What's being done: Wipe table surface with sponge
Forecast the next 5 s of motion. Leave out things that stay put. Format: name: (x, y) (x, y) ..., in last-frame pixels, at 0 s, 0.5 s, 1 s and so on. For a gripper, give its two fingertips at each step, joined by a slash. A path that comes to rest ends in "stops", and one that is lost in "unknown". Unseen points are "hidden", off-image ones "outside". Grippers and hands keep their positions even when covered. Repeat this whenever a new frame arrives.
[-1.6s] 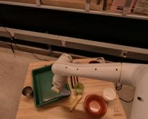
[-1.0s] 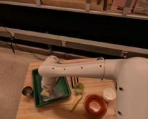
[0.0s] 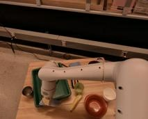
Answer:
blue-gray sponge cloth: (49, 102) (48, 103) (46, 104) (45, 105) (45, 105) (39, 107) (33, 110) (35, 113) (37, 114) (41, 113) (46, 111)
green plastic tray: (51, 84) (50, 84) (50, 84) (50, 85) (50, 85) (50, 84) (50, 84) (50, 84) (51, 84) (52, 82) (54, 80)
light green stick: (58, 81) (57, 81) (57, 81) (56, 81) (56, 81) (56, 81) (56, 81) (56, 81) (57, 81) (58, 80) (59, 78)
robot's right gripper: (49, 104)/(49, 106) (49, 106)/(48, 107) (45, 106)/(45, 107) (44, 106)/(44, 107) (44, 107)/(43, 108) (36, 109)/(35, 110) (32, 113)/(31, 114) (33, 115)/(32, 117) (36, 117)/(35, 118) (39, 116)/(38, 117) (45, 113)/(44, 115)

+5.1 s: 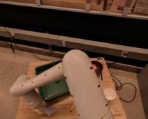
blue-gray sponge cloth: (47, 110) (45, 110) (43, 110) (41, 111) (43, 115) (51, 113) (55, 108) (53, 104) (47, 105) (45, 108) (44, 113)
green plastic tray: (54, 80) (55, 78) (55, 77) (56, 76) (56, 76) (56, 76) (56, 76) (55, 76) (55, 75) stops
robot's right gripper: (45, 112)/(45, 114) (46, 106)/(45, 108) (42, 109)/(41, 110) (38, 114)/(37, 115) (41, 118)/outside (49, 116)/(48, 117) (54, 107)/(53, 108) (51, 105)/(50, 107) (45, 106)/(44, 108) (36, 113)/(34, 115) (39, 117)/outside

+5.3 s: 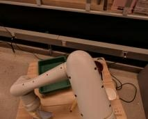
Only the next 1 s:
blue-gray sponge cloth: (43, 115) (51, 114) (54, 110)
robot's right gripper: (41, 118)/outside (47, 117)/(46, 118) (52, 112)/(51, 113)

